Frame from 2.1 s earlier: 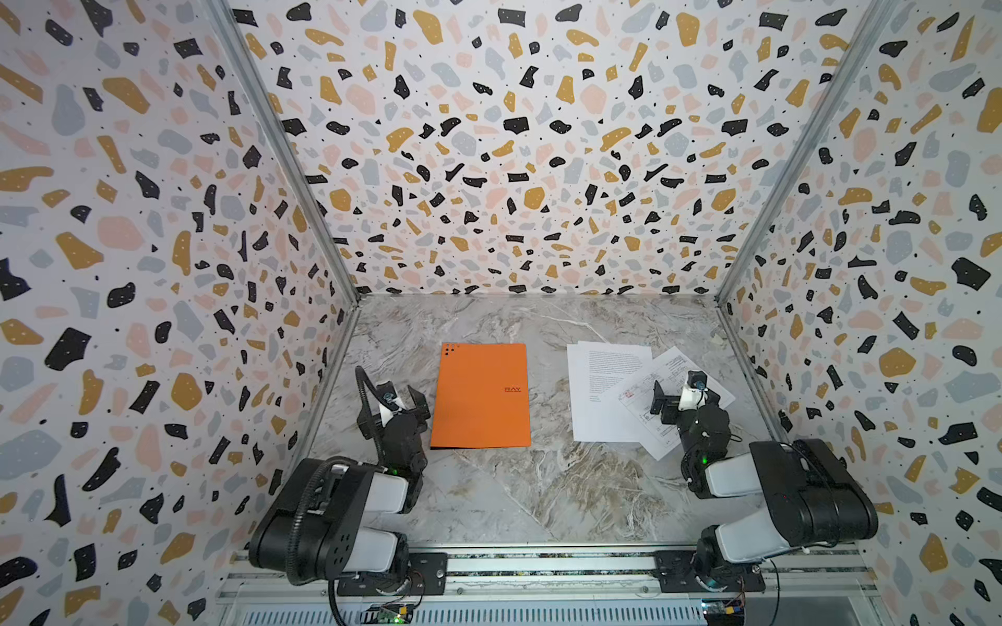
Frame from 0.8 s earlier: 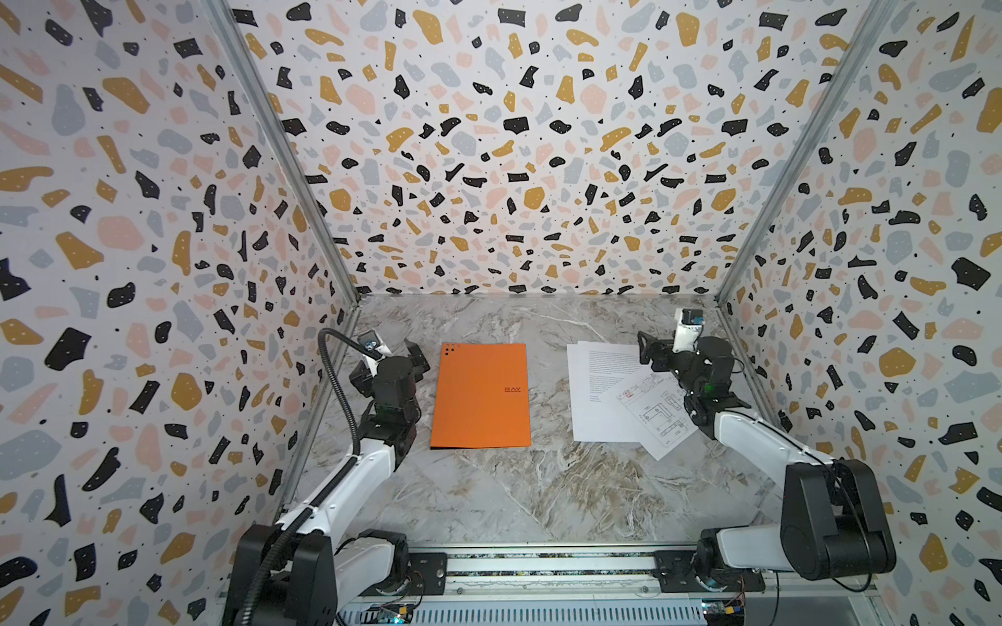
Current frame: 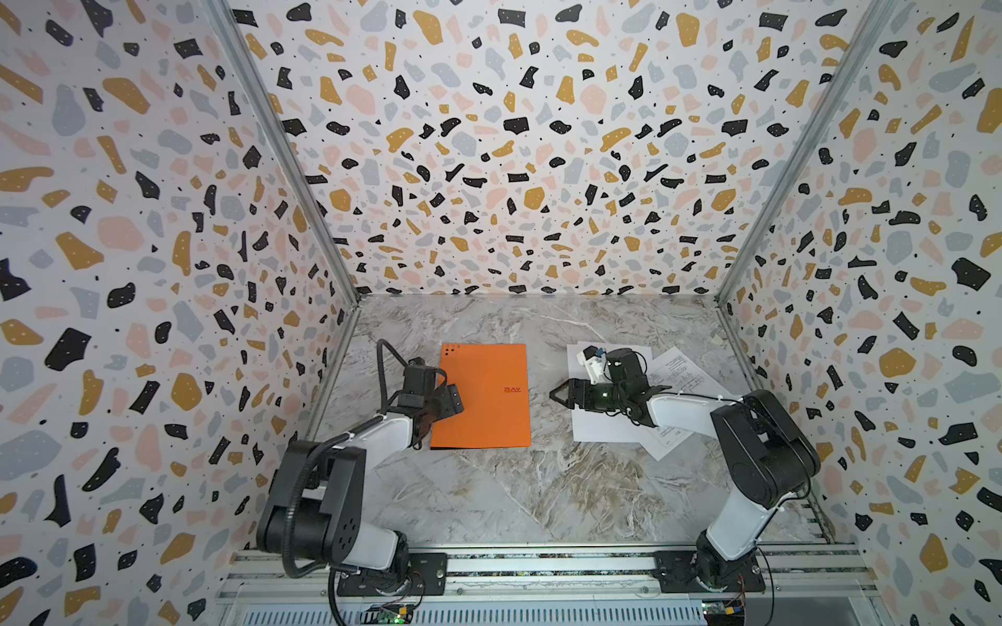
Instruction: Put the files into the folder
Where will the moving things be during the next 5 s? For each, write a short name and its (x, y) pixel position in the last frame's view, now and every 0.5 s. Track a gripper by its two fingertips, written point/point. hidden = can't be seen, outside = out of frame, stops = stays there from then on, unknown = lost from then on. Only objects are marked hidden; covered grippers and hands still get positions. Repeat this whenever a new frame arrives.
orange folder with black interior: (481, 394) (504, 388) (507, 387) (507, 387) (507, 387) (509, 386) (512, 384) (519, 379) (526, 375) (524, 374) (513, 376)
robot's left gripper: (426, 405)/(456, 394) (458, 404)/(485, 395) (459, 399)/(485, 390) (461, 404)/(485, 396) (462, 406)/(485, 398) (462, 406)/(485, 397) (467, 405)/(490, 397) (478, 402)/(500, 395) (484, 383)/(509, 377) (433, 366)/(465, 355) (385, 386)/(419, 365)
robot's right gripper: (550, 394)/(568, 398) (551, 395)/(569, 400) (546, 393)/(563, 399) (538, 393)/(552, 398) (537, 393)/(551, 398) (538, 393)/(552, 399) (541, 390)/(555, 397) (542, 384)/(550, 389) (531, 369)/(542, 375) (500, 340)/(512, 345) (447, 350)/(461, 354)

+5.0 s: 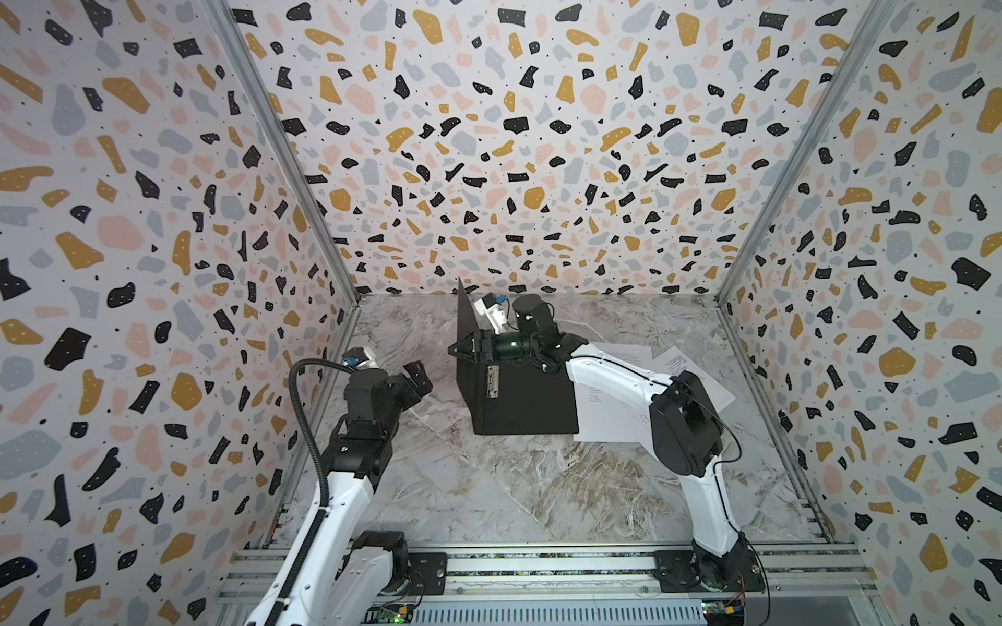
orange folder with black interior: (515, 376) (484, 385) (484, 385) (484, 385) (484, 385) (484, 385) (484, 385) (482, 392) stops
robot's left gripper: (387, 384)/(422, 363) (363, 399)/(398, 371) (406, 382)/(434, 364) (469, 374)/(489, 368) (486, 371)/(504, 367) (488, 375)/(498, 373) (489, 376)/(494, 375) (487, 384)/(490, 382) (480, 376)/(487, 372) stops
robot's right gripper: (450, 350)/(464, 353) (433, 363)/(447, 367) (509, 366)/(523, 371) (599, 378)/(615, 389) (624, 386)/(640, 398) (607, 391)/(622, 403) (596, 392)/(612, 403) (577, 393)/(593, 403) (544, 394)/(560, 401) (514, 396)/(523, 400) (507, 402)/(516, 406)

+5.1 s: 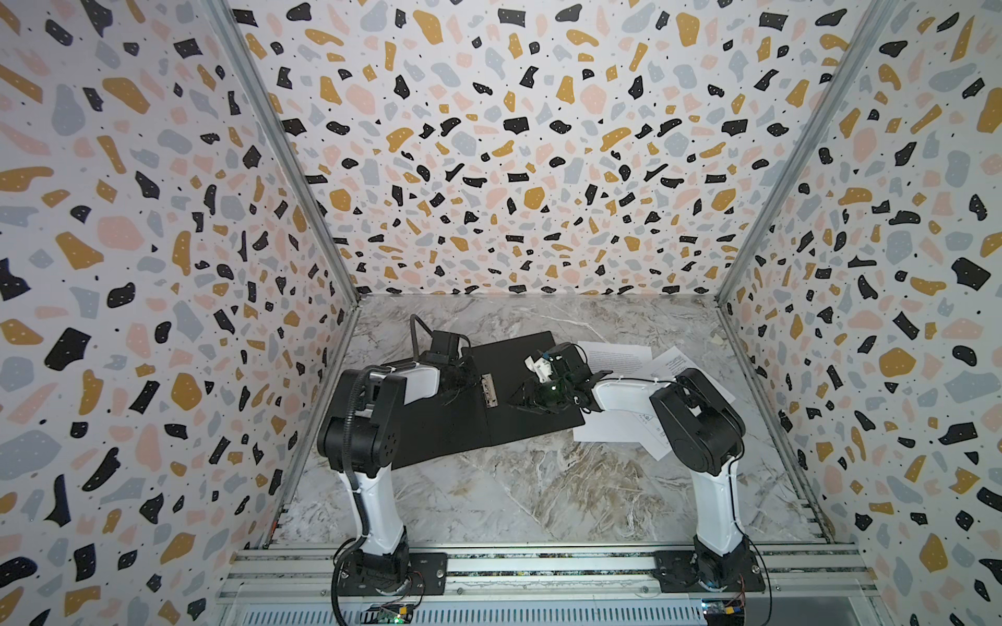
robot's right gripper: (506, 401)/(515, 406) (504, 403)/(513, 408) (501, 403)/(510, 408) (493, 401)/(501, 406) (488, 402)/(492, 405) (489, 402)/(492, 404) (488, 402)/(490, 403) (491, 401)/(491, 401) (495, 398)/(495, 399) stops

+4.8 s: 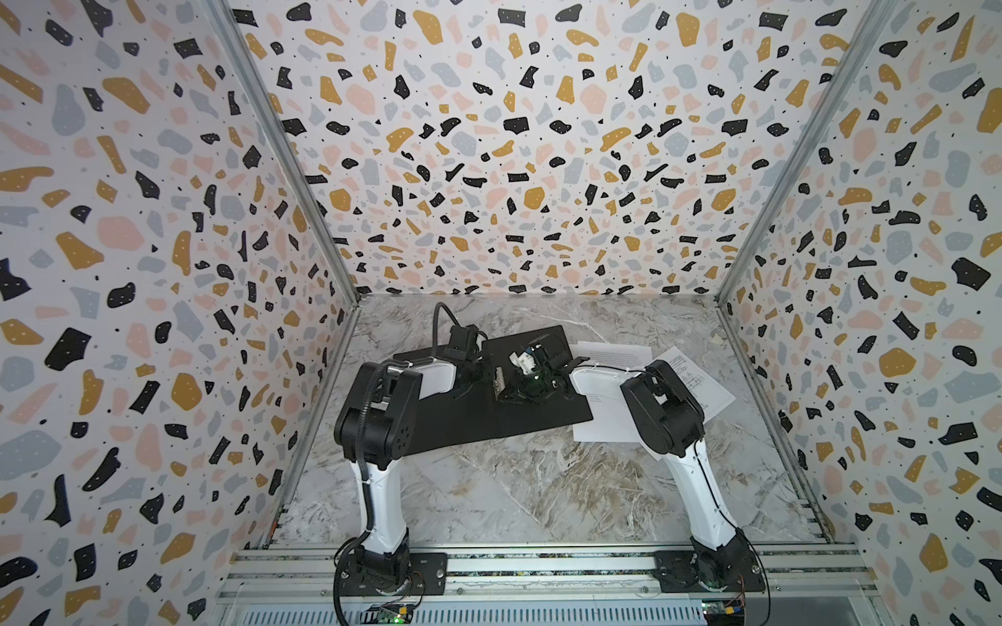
robot's left gripper: (492, 371)/(492, 371) (496, 370)/(496, 370) (495, 374)/(505, 372) (493, 365)/(511, 361) (491, 377)/(512, 367) (502, 388)/(521, 372) (506, 387)/(523, 370) (508, 372)/(526, 355) (499, 368)/(518, 351) (489, 361)/(509, 346) (495, 343)/(520, 331)
robot's right gripper: (501, 398)/(501, 398) (504, 394)/(504, 394) (502, 391)/(503, 392) (497, 383)/(504, 389) (510, 375)/(520, 383) (548, 380)/(560, 388) (569, 373)/(586, 383) (578, 372)/(597, 380) (575, 382)/(590, 390) (563, 391)/(577, 399) (598, 370)/(615, 381)

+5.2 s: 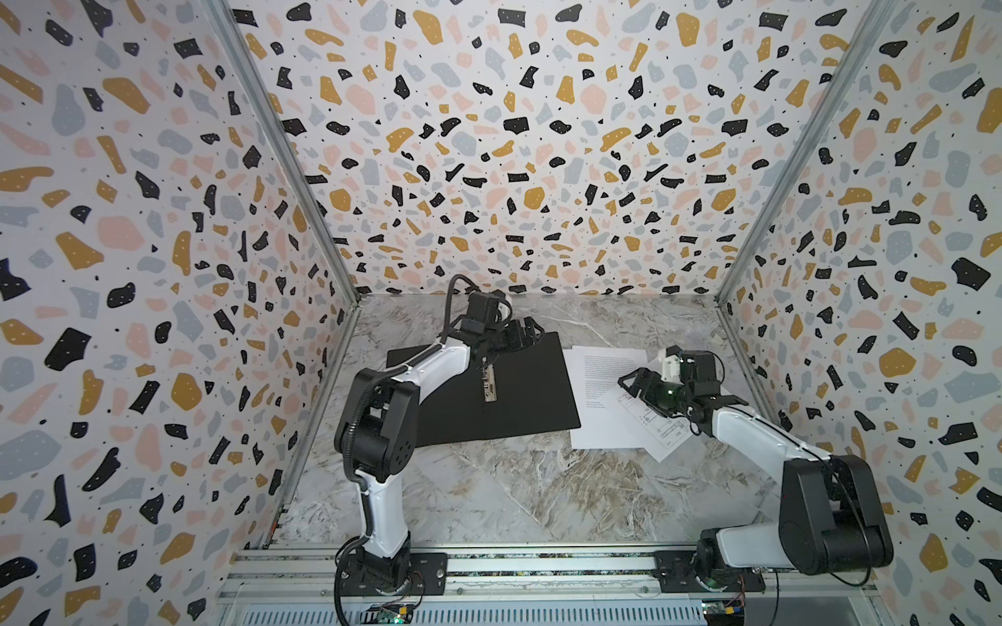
white sheet with diagrams: (665, 402) (665, 402) (665, 402) (665, 401) (665, 399) (664, 398) (664, 396) (664, 394) (663, 391) (662, 388) (661, 380)
robot's left gripper: (516, 342)/(544, 333) (576, 357)/(606, 358) (584, 379)/(615, 385) (593, 391)/(623, 398) (600, 392)/(631, 400) (600, 392)/(629, 401) (602, 393)/(630, 401) (602, 393)/(630, 401) (603, 394)/(631, 401) (601, 393)/(629, 398) (594, 343)/(623, 342)
robot's right gripper: (619, 379)/(637, 393) (673, 405)/(692, 428) (669, 422)/(687, 445) (668, 420)/(682, 440) (669, 417)/(679, 433) (670, 421)/(678, 434) (672, 424)/(680, 436) (678, 425)/(683, 431) (681, 424)/(682, 424) (685, 416)/(685, 416) (688, 387)/(688, 387)

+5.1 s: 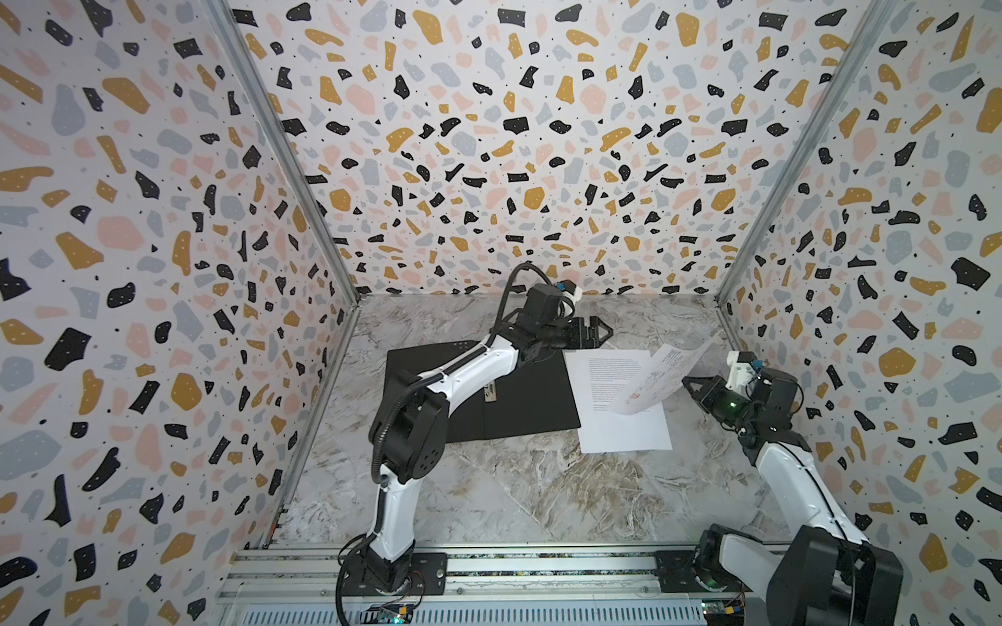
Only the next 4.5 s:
white sheet with diagrams: (661, 379) (625, 358) (621, 365) (643, 358) (643, 360) (642, 363) (642, 365) (646, 374) (647, 382) (647, 383)
white sheets with text: (617, 401) (617, 401) (617, 401) (617, 401) (618, 403) (619, 406) (620, 408) (631, 422) (638, 431) (639, 432)
robot's left gripper: (583, 334)/(611, 332) (501, 327)/(527, 316) (529, 342)/(555, 334) (569, 334)/(597, 332) (582, 338)/(608, 335) (597, 344)/(623, 342) (596, 355)/(622, 357) (601, 370)/(627, 374) (599, 385)/(626, 390) (608, 362)/(636, 369)
robot's right gripper: (682, 379)/(682, 379) (612, 313)/(612, 313) (641, 361)/(659, 376) (667, 385)/(686, 405) (682, 369)/(698, 388) (674, 357)/(689, 375) (668, 361)/(683, 379) (666, 372)/(682, 391) (675, 381)/(690, 402) (677, 383)/(695, 404)

